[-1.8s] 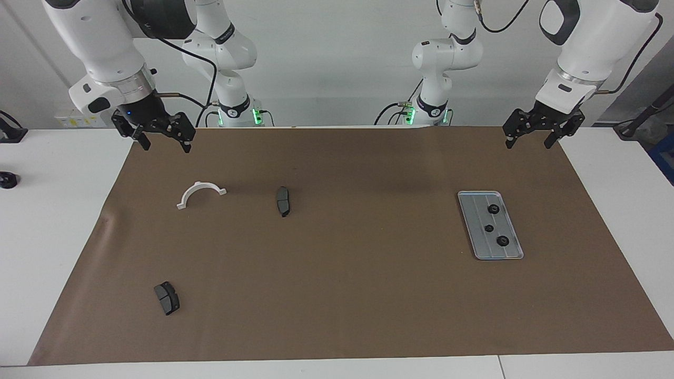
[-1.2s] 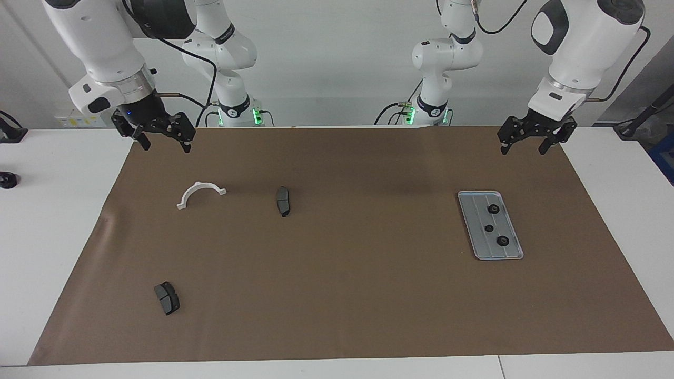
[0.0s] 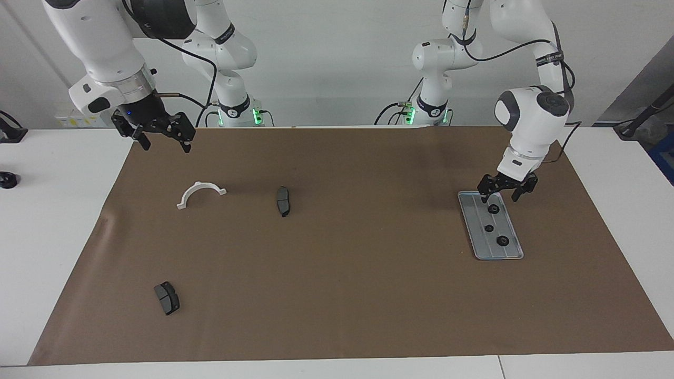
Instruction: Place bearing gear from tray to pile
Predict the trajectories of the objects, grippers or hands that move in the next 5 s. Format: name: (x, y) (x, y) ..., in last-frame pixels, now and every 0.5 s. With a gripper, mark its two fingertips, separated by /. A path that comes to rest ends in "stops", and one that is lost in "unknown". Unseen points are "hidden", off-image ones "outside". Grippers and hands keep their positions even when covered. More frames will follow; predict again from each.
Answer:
black bearing gear: (493, 208) (493, 208) (493, 208) (493, 208) (489, 211) (454, 219) (394, 238) (363, 256) (350, 266) (344, 270) (344, 270)
robot's left gripper: (485, 202)/(513, 200) (487, 210)/(512, 208) (486, 211)/(506, 209) (488, 212)/(500, 211) (494, 211)/(504, 211) (450, 221)/(461, 222) (381, 240)/(392, 240) (359, 262)/(371, 263) (340, 268)/(351, 269) (333, 263)/(364, 265) (397, 243)/(430, 244)
robot's right gripper: (149, 147)/(186, 150) (149, 147)/(186, 150) (149, 147)/(186, 150) (149, 147)/(186, 150) (149, 147)/(186, 150) (149, 147)/(186, 150) (141, 150)/(178, 153) (155, 169)/(194, 167) (202, 212)/(238, 210) (213, 219)/(248, 217) (280, 241)/(313, 238)

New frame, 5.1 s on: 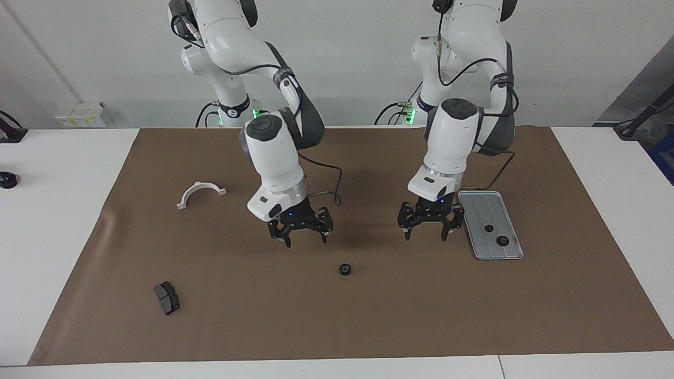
black bearing gear: (344, 270) (344, 270) (344, 270) (344, 270) (342, 270) (321, 270) (256, 258) (203, 244) stops
black bearing gear: (502, 241) (502, 241) (502, 241) (502, 241) (502, 241) (502, 241) (490, 243) (450, 248) (388, 254) (362, 259) (348, 262)
robot's left gripper: (405, 240)/(439, 240) (469, 225)/(502, 223) (499, 232)/(530, 228) (500, 246)/(528, 241) (495, 247)/(517, 243) (498, 246)/(510, 244) (504, 246)/(515, 245) (446, 252)/(458, 253) (376, 257)/(388, 260) (354, 265)/(366, 268) (338, 262)/(349, 265)
robot's right gripper: (288, 244)/(321, 240) (328, 270)/(359, 263) (329, 273)/(358, 265) (338, 271)/(359, 265) (340, 273)/(354, 269) (325, 274)/(337, 271) (236, 262)/(249, 260) (193, 245)/(205, 242) (189, 246)/(205, 243) (184, 250)/(218, 244) (215, 247)/(248, 243)

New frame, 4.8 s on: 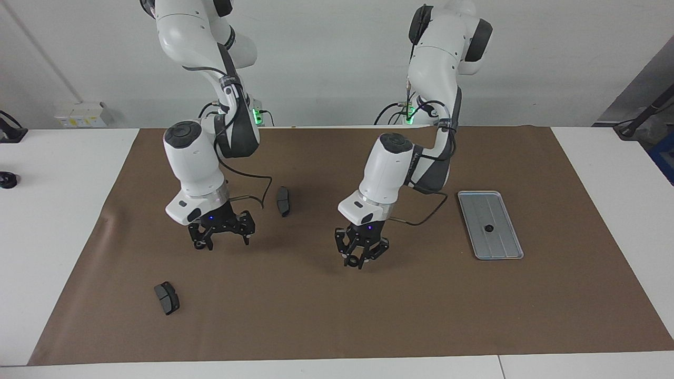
black bearing gear: (353, 261) (337, 263) (336, 267) (336, 267) (336, 267) (336, 267) (336, 267) (336, 267) (336, 267) (332, 268) (301, 266)
small black bearing gear: (489, 228) (489, 228) (489, 228) (489, 228) (489, 228) (489, 228) (489, 228) (489, 228) (489, 228) (489, 230) (473, 240)
robot's left gripper: (345, 264)/(357, 266) (331, 266)/(343, 269) (338, 261)/(370, 265) (401, 238)/(433, 241) (460, 215)/(491, 213) (488, 216)/(518, 214) (489, 225)/(517, 222) (485, 230)/(511, 227) (487, 232)/(501, 230) (489, 229)/(496, 229) (477, 240)/(485, 240)
robot's right gripper: (213, 247)/(247, 243) (213, 249)/(246, 245) (230, 255)/(264, 249) (309, 269)/(339, 258) (323, 272)/(352, 260) (324, 274)/(347, 265) (327, 274)/(344, 267) (328, 274)/(342, 267) (328, 273)/(342, 267) (331, 272)/(341, 267) (303, 272)/(314, 268)

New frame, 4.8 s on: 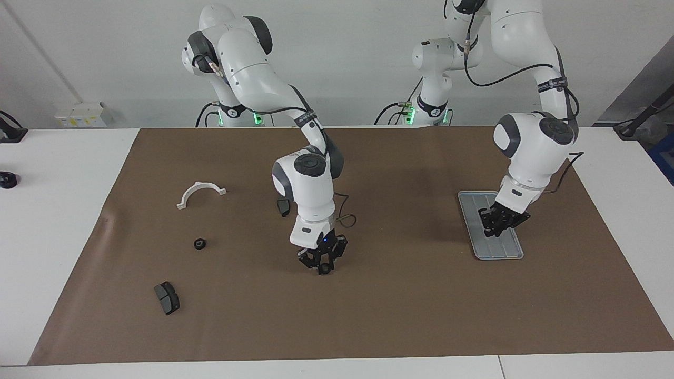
black bearing gear: (324, 268) (250, 261) (234, 243) (235, 235) stops
small black bearing gear: (490, 233) (434, 256) (385, 269) (362, 269) (356, 275) stops
robot's left gripper: (489, 235)/(496, 235) (432, 259)/(440, 260) (375, 273)/(383, 275) (355, 271)/(363, 273) (340, 264)/(367, 271) (391, 248)/(424, 252) (460, 209)/(492, 209) (502, 174)/(536, 174) (514, 152)/(550, 153) (509, 146)/(545, 147) (510, 144)/(545, 145)
robot's right gripper: (319, 272)/(330, 268) (242, 264)/(255, 261) (229, 243)/(240, 240) (225, 237)/(242, 233) (218, 237)/(250, 233) (241, 257)/(275, 251) (322, 276)/(352, 265) (339, 273)/(367, 261) (348, 275)/(362, 268) (349, 277)/(362, 271) (354, 277)/(360, 274)

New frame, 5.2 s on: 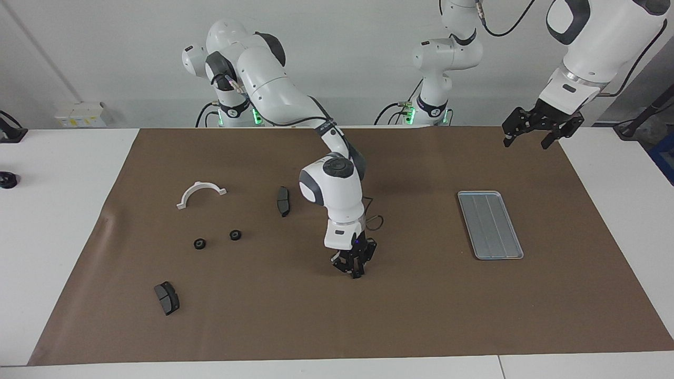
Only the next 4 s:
small black bearing gear: (356, 275) (310, 274) (252, 270) (220, 264) stops
robot's right gripper: (353, 277)/(360, 274) (302, 278)/(311, 275) (219, 269)/(228, 267) (214, 265)/(222, 263) (197, 258)/(228, 255) (169, 211)/(206, 211) (146, 148)/(184, 151) (152, 145)/(189, 149) (152, 146)/(189, 149)

